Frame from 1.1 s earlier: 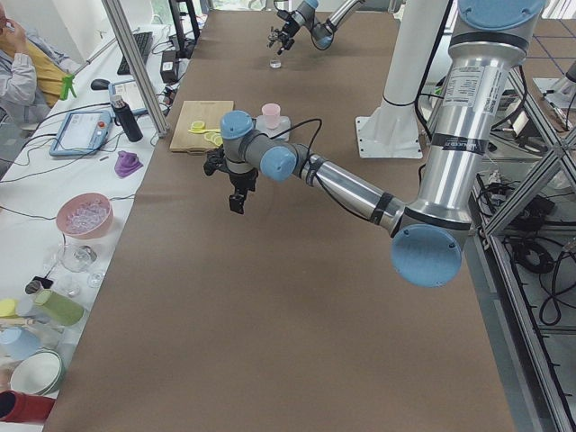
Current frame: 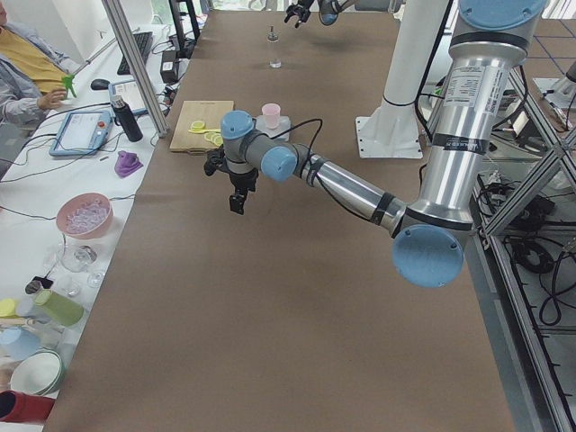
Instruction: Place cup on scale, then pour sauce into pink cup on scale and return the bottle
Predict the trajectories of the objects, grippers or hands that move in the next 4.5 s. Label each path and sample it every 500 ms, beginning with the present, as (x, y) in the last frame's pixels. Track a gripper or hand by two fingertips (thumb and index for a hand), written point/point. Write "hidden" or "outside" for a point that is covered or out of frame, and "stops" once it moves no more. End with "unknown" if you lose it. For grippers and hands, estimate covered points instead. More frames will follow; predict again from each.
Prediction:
human hand: (61, 91)/(67, 92) (61, 89)/(67, 92) (59, 90)/(64, 92) (57, 91)/(62, 93) (56, 91)/(62, 93) (56, 91)/(61, 94) (54, 93)/(60, 97) (53, 94)/(59, 98) (51, 87)/(56, 91) (49, 80)/(54, 84)
robot's left gripper: (241, 213)/(252, 192) (241, 214)/(252, 193) (241, 216)/(252, 194) (242, 219)/(253, 198) (243, 222)/(253, 201) (243, 225)/(252, 203) (238, 245)/(244, 220) (228, 288)/(238, 260) (228, 317)/(239, 285) (230, 318)/(239, 286)
robot's right gripper: (294, 21)/(284, 17) outside outside (276, 6)/(279, 3) (281, 8)/outside outside outside outside outside outside

